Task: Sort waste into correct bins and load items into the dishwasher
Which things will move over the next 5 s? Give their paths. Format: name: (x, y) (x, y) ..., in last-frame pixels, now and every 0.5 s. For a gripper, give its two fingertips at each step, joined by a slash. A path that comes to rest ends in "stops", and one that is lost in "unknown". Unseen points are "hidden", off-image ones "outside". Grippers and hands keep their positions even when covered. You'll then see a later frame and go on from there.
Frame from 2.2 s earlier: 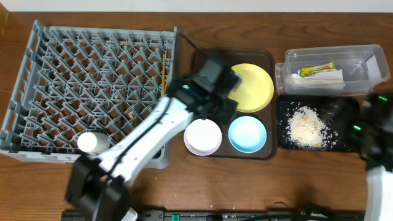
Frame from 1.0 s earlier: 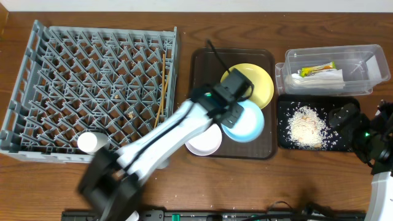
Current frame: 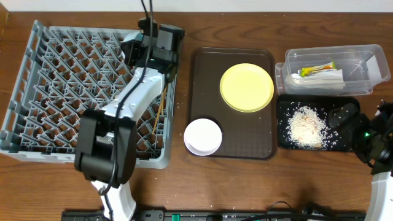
light blue bowl: (133, 47) (139, 48) (150, 59) (157, 70) (158, 73) stops
pale pink bowl: (203, 137) (203, 137) (203, 137) (203, 137) (203, 137) (204, 137) (206, 136) (209, 135) (215, 132) (216, 130) (196, 118)
robot's left gripper: (123, 46)/(124, 46) (129, 49)/(130, 49) (145, 60)/(151, 63) (165, 68)/(175, 75) (204, 100)/(205, 101) (222, 135)/(223, 136) (238, 145)/(240, 146) (193, 114)/(207, 119) (205, 128)/(208, 129) (210, 134)/(211, 134) (183, 110)/(184, 111)

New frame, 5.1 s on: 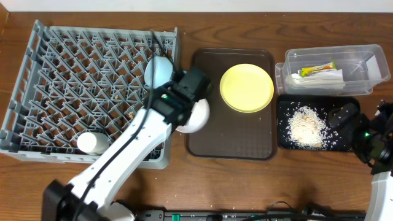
pale pink bowl: (192, 115) (128, 82) (133, 93) (141, 101) (151, 106) stops
yellow plate: (247, 88) (247, 88) (247, 88) (247, 88) (247, 88) (247, 88) (247, 88) (247, 88) (247, 88) (247, 88) (240, 92)
robot's left gripper: (164, 102)/(165, 102) (116, 82)/(117, 82) (120, 93)/(121, 93) (130, 105)/(137, 107) (150, 126)/(161, 129) (164, 125)/(170, 126) (173, 132)/(174, 132) (169, 137)/(177, 137) (146, 117)/(172, 117) (130, 116)/(157, 114) (129, 122)/(156, 120)
robot's right gripper: (332, 112)/(353, 137) (332, 112)/(353, 137) (332, 112)/(353, 137) (332, 112)/(353, 137) (332, 112)/(353, 137) (332, 112)/(353, 137) (332, 112)/(353, 137) (332, 112)/(353, 137) (332, 99)/(349, 121) (261, 111)/(278, 119) (254, 106)/(263, 112)

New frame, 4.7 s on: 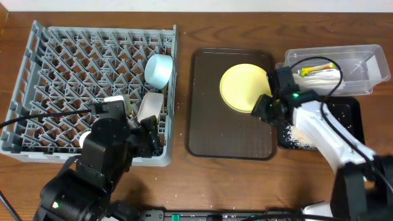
yellow plate: (247, 88) (235, 95) (230, 96) (228, 103) (189, 98) (149, 93) (130, 78) hidden hidden hidden (138, 88)
robot's left gripper: (130, 119)/(157, 117) (133, 121)/(160, 119) (180, 108)/(208, 112) (192, 105)/(214, 111) (198, 110)/(201, 111) (133, 98)/(138, 99) (121, 78)/(125, 80) (124, 78)/(127, 78) (127, 78)/(130, 79) (123, 78)/(127, 79) (117, 76)/(139, 83)
robot's right gripper: (255, 110)/(270, 118) (257, 108)/(257, 108) (257, 101)/(257, 101) (254, 98)/(254, 98) (243, 104)/(253, 100) (315, 94)/(336, 107) (332, 98)/(358, 120) stops

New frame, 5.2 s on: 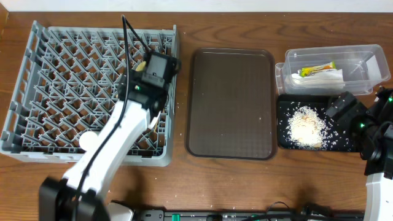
robot's left gripper: (128, 77)/(150, 85) (126, 98)/(159, 105) (113, 122)/(152, 130) (82, 119)/(124, 117) (106, 125)/(142, 128) (118, 123)/(151, 127) stops
robot's right gripper: (332, 98)/(357, 121) (332, 98)/(357, 121) (332, 98)/(357, 121) (332, 98)/(357, 121) (332, 98)/(357, 121) (332, 98)/(357, 121) (332, 99)/(357, 121) (331, 99)/(356, 121) (282, 115)/(318, 106) (277, 133)/(312, 123) (276, 130)/(310, 122)

